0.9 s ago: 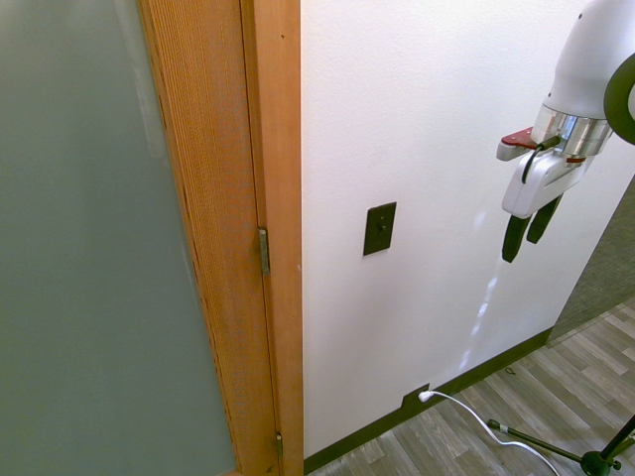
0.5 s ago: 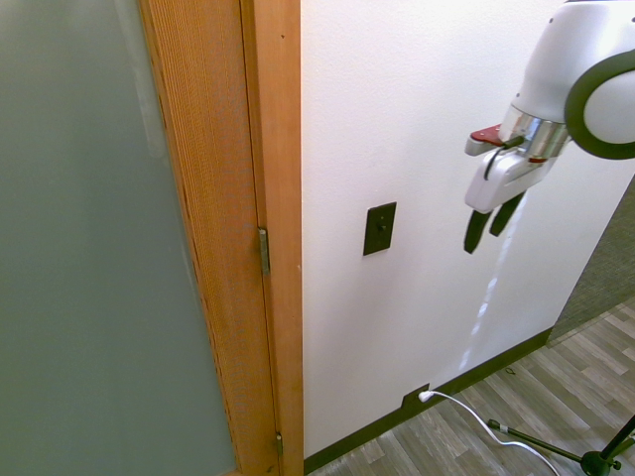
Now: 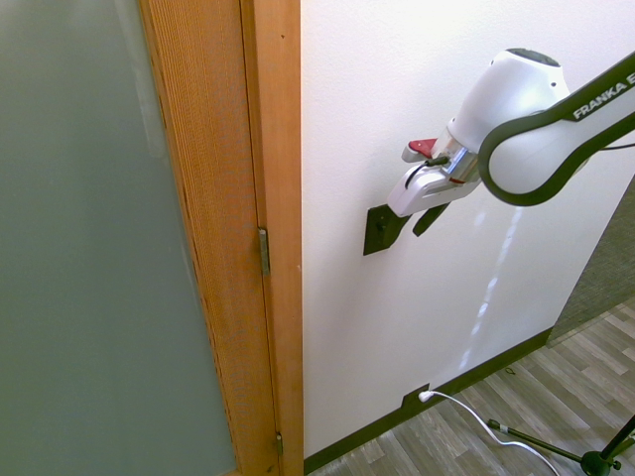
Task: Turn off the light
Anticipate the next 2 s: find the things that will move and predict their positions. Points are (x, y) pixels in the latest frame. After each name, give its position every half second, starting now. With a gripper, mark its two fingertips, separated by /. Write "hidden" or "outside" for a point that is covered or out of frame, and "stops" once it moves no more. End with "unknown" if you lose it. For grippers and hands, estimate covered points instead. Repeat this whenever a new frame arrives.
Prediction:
robot gripper with black fingers: (386, 245)/(416, 234) (382, 234)/(413, 227) (376, 231)/(394, 227) (376, 230)/(383, 228) (381, 232)/(385, 229)

